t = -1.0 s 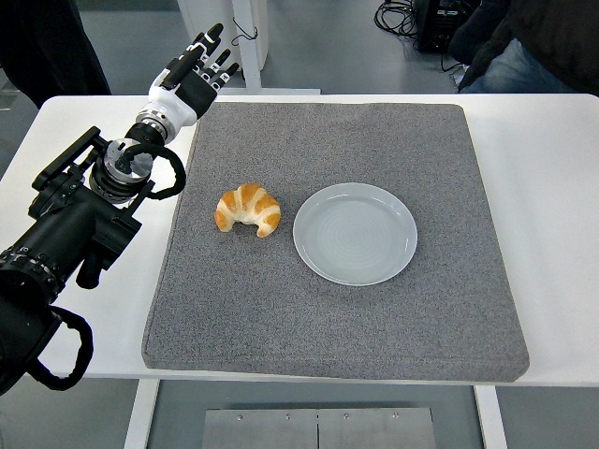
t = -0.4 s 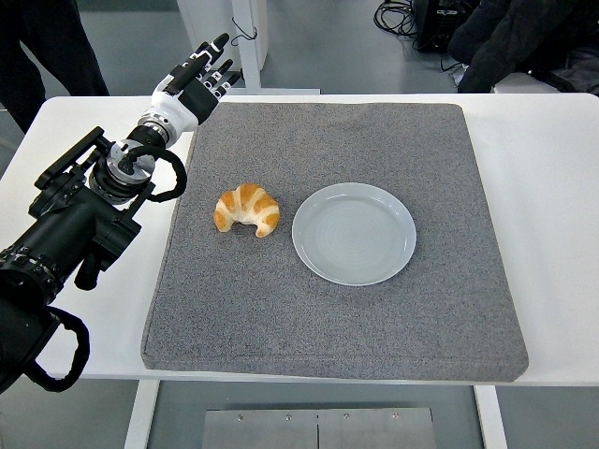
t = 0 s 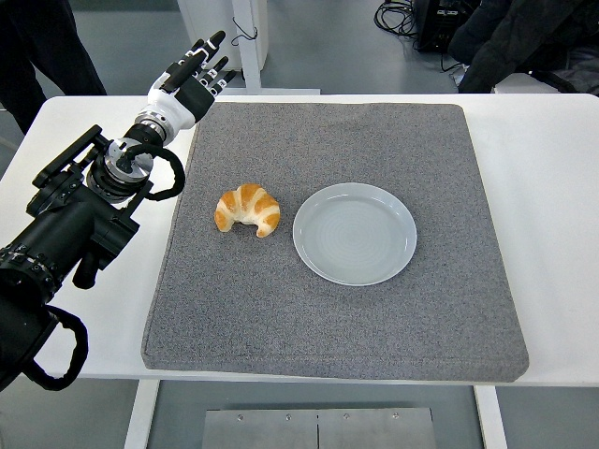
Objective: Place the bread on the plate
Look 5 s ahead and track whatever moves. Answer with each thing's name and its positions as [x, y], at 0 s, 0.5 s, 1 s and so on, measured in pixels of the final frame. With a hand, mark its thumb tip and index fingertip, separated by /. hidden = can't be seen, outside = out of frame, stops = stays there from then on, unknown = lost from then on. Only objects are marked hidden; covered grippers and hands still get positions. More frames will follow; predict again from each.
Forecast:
croissant: [248, 208] [248, 208] [248, 208] [248, 208] [248, 208] [248, 208] [248, 208] [253, 204] [255, 204] [251, 132] [247, 35]
white and black robot hand: [223, 34]/[201, 41] [252, 59]/[219, 40] [244, 87]/[221, 23] [244, 142]/[248, 64] [243, 200]/[274, 121] [241, 225]/[280, 150] [243, 228]/[278, 155] [251, 224]/[281, 172] [256, 222]/[280, 190] [251, 152]/[276, 121] [248, 59]/[275, 22]

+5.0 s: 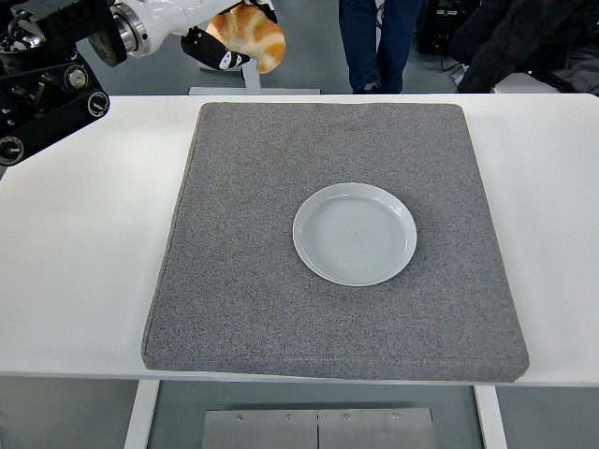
croissant: [247, 35] [287, 34] [409, 74] [418, 103] [399, 149] [378, 200] [363, 227] [358, 230] stops
white and black robot hand: [248, 59]/[275, 22] [287, 59]/[317, 21] [402, 95]/[441, 63] [410, 121]/[449, 94] [389, 164]/[428, 141] [369, 212]/[406, 194] [355, 237]/[390, 220] [351, 241]/[398, 215] [344, 246]/[419, 200] [425, 217]/[521, 150] [377, 78]/[360, 0]

